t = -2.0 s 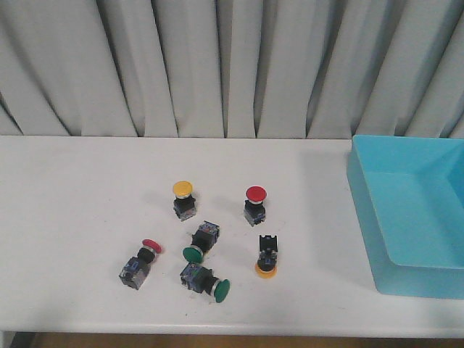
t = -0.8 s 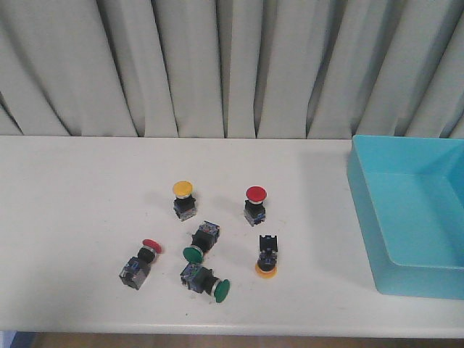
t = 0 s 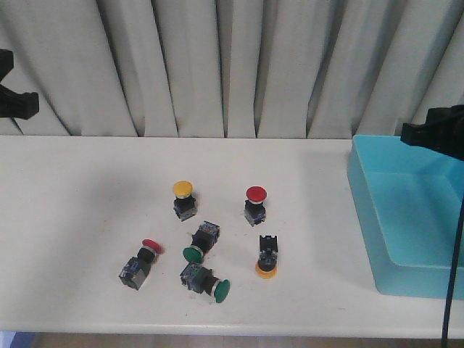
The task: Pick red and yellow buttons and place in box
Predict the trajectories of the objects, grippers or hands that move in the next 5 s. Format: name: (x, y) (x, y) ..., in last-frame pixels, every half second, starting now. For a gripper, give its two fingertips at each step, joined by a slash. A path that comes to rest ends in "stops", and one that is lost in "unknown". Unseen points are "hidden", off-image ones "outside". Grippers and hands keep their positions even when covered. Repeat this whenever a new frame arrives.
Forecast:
red push button: (255, 205) (255, 205) (255, 205) (255, 205) (255, 205) (255, 205) (255, 205) (264, 178) (282, 119) (306, 95) (320, 98)
robot's left gripper: (3, 58)/(6, 59) (9, 36)/(63, 45) (193, 83)/(232, 98) (241, 151)/(273, 168) (246, 181)/(277, 196) (245, 193)/(272, 208) (254, 191)/(269, 200) (260, 163)/(276, 171) (278, 77)/(300, 81) (287, 72)/(311, 71) (306, 81)/(330, 77)
robot's right gripper: (430, 119)/(432, 119) (406, 116)/(454, 107) (402, 143)/(449, 133) (403, 142)/(449, 134) (402, 139)/(448, 132) (401, 141)/(447, 134) (401, 143)/(447, 136) (401, 145)/(446, 137) (339, 154)/(376, 127) (324, 139)/(362, 109) (311, 133)/(347, 99)

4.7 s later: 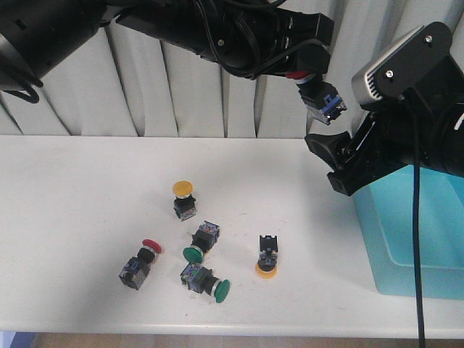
red push button: (318, 95) (321, 99) (324, 104) (328, 108) (349, 97) (406, 104) (423, 151) (410, 190) (401, 214) stops
robot's left gripper: (298, 67)/(323, 63) (306, 82)/(330, 78) (313, 84)/(338, 78) (319, 82)/(343, 80) (309, 82)/(351, 85) (211, 18)/(249, 36) outside/(190, 1) outside/(189, 3) outside/(186, 8) (122, 37)/(158, 60) (143, 73)/(175, 93)
robot's right gripper: (317, 139)/(353, 107) (313, 128)/(348, 96) (313, 126)/(329, 112) (314, 125)/(329, 111) (318, 124)/(334, 110) (416, 108)/(436, 104) (402, 171)/(418, 171) (396, 213)/(410, 213) (390, 209)/(416, 209) (371, 114)/(402, 103) (403, 103)/(441, 93)

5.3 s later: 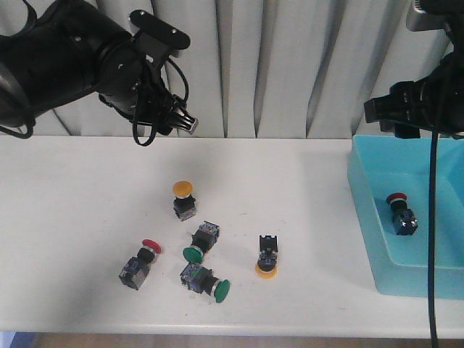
yellow push button: (184, 201) (184, 201) (184, 201) (184, 201) (184, 201) (184, 201) (188, 189) (205, 151) (234, 135) (263, 145) (279, 140)
robot's left gripper: (141, 104)/(170, 119) (152, 152)/(176, 161) (173, 157)/(197, 163) (174, 173)/(197, 179) (174, 183)/(197, 189) (174, 186)/(197, 192) (177, 193)/(192, 197) (188, 150)/(204, 153) (223, 114)/(241, 116) (253, 129)/(272, 134) (267, 124)/(287, 125)
robot's right gripper: (387, 122)/(423, 118) (388, 134)/(424, 129) (378, 146)/(412, 140) (377, 145)/(412, 140) (377, 145)/(412, 140) (377, 145)/(412, 139) (377, 145)/(412, 139) (369, 137)/(400, 124) (307, 179)/(331, 158) (295, 179)/(326, 148) (282, 170)/(315, 137)

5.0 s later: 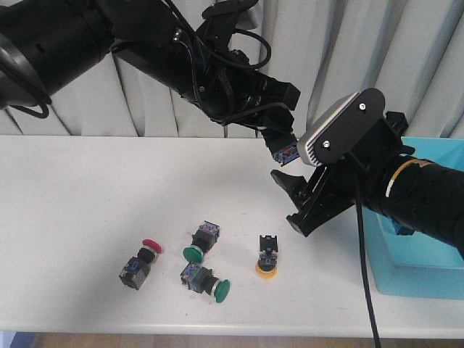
yellow push button: (278, 140) (284, 138) (286, 141) (286, 141) (286, 140) (334, 117) (438, 85) (461, 133) (451, 172) (436, 204) (431, 215)
robot's left gripper: (266, 123)/(286, 125) (277, 125)/(298, 121) (281, 128)/(302, 124) (282, 128)/(303, 124) (278, 126)/(309, 123) (266, 107)/(301, 105) (207, 59)/(216, 63) (117, 4)/(117, 4) (103, 6)/(103, 6) (107, 21)/(107, 21) (107, 21)/(107, 21)
robot's right gripper: (283, 172)/(315, 139) (278, 167)/(310, 134) (279, 157)/(304, 133) (281, 153)/(301, 134) (281, 153)/(301, 134) (322, 138)/(344, 124) (421, 103)/(449, 99) (449, 149)/outside (431, 197)/(453, 200) (421, 223)/(442, 226) (420, 219)/(444, 223)

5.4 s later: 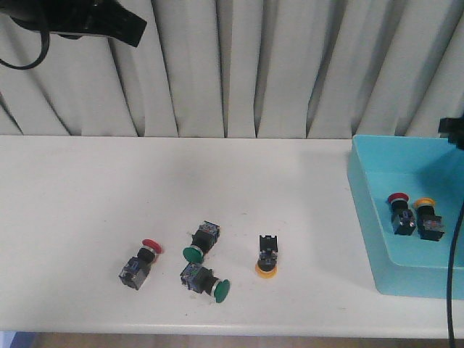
robot's left gripper: (107, 20)/(107, 20) (106, 11)/(106, 11) (107, 8)/(107, 8) (99, 30)/(99, 30) (57, 32)/(57, 32) outside outside outside outside stops
robot's right gripper: (453, 141)/outside (455, 28)/outside outside outside outside outside outside outside outside outside outside

